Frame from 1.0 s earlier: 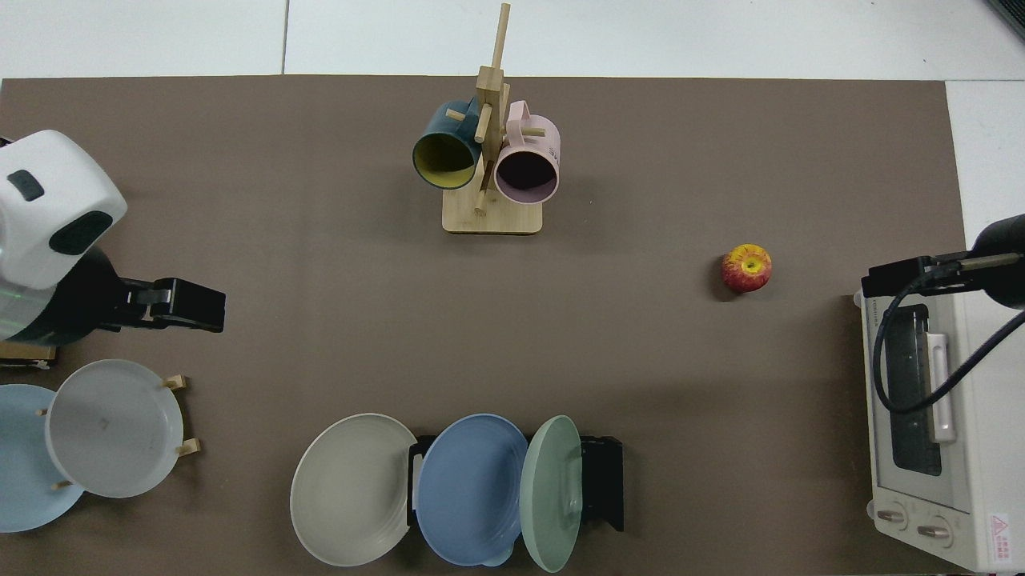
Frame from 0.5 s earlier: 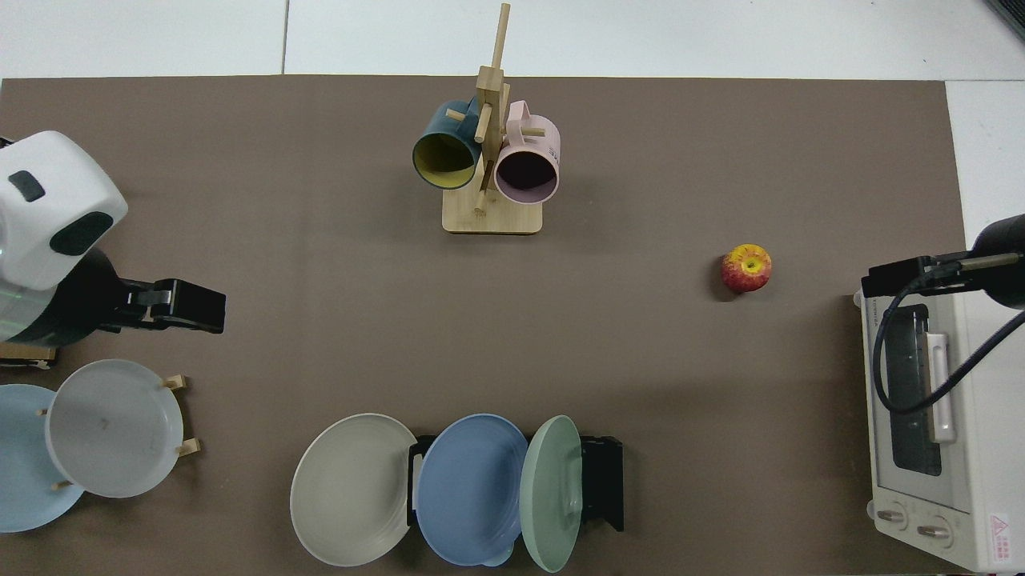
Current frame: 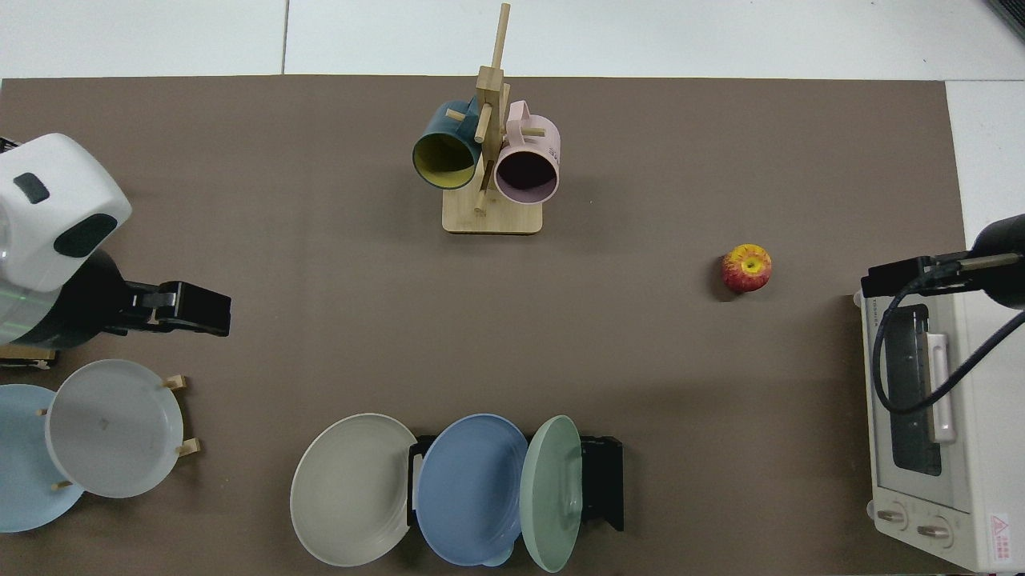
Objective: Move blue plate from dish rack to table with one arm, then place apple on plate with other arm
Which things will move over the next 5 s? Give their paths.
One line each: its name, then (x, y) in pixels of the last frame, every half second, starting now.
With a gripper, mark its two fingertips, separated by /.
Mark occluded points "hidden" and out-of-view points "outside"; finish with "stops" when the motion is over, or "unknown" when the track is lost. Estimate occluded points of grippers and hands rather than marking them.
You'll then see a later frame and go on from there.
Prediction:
blue plate: (474, 490) (474, 490) (474, 490) (474, 490) (477, 499) (440, 436) (448, 358) (480, 321) (514, 321) (530, 326) (528, 326)
red-yellow apple: (746, 267) (746, 267) (746, 267) (746, 267) (746, 267) (746, 267) (746, 267) (746, 267) (752, 249) (746, 232) (667, 252)
robot's left gripper: (222, 325)/(125, 326) (279, 366)/(197, 359) (412, 434)/(348, 419) (464, 482)/(409, 469) (442, 490)/(434, 489) (394, 448)/(386, 447) (395, 354)/(388, 354) (445, 326)/(440, 327) (473, 329)/(457, 331) (483, 331)/(457, 333) (414, 308)/(377, 308)
robot's right gripper: (947, 283)/(867, 289) (949, 275)/(868, 280) (867, 254)/(797, 260) (816, 242)/(755, 248) (779, 246)/(722, 249) (771, 255)/(717, 258) (769, 258)/(715, 262) (762, 259)/(719, 262) (764, 244)/(724, 247) (770, 214)/(727, 219) (675, 240)/(631, 243)

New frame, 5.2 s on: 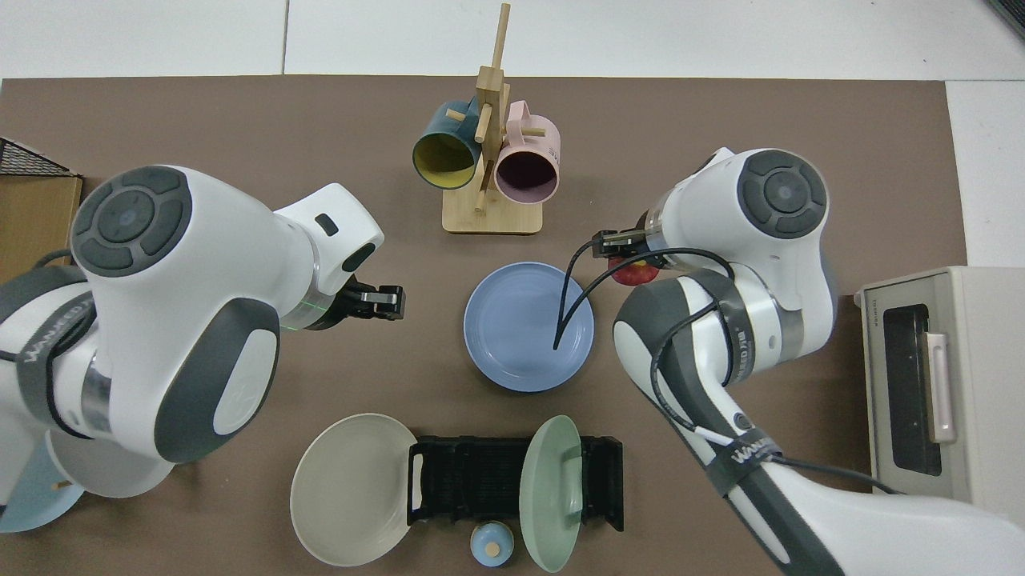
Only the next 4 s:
red-yellow apple: (636, 261) (556, 304) (535, 321) (529, 332) stops
robot's left gripper: (388, 311)/(344, 309) (356, 296)/(276, 293) (302, 289)/(216, 287) (261, 290)/(170, 286) (215, 289)/(122, 281) (204, 280)/(110, 275) (198, 283)/(103, 276) (191, 285)/(95, 279) (190, 285)/(94, 279)
robot's right gripper: (648, 251)/(604, 253) (565, 299)/(520, 300) (554, 306)/(513, 307) (548, 321)/(507, 322) (554, 324)/(505, 324) (560, 300)/(503, 296) (673, 237)/(610, 235) (809, 239)/(739, 243) (917, 274)/(841, 276)

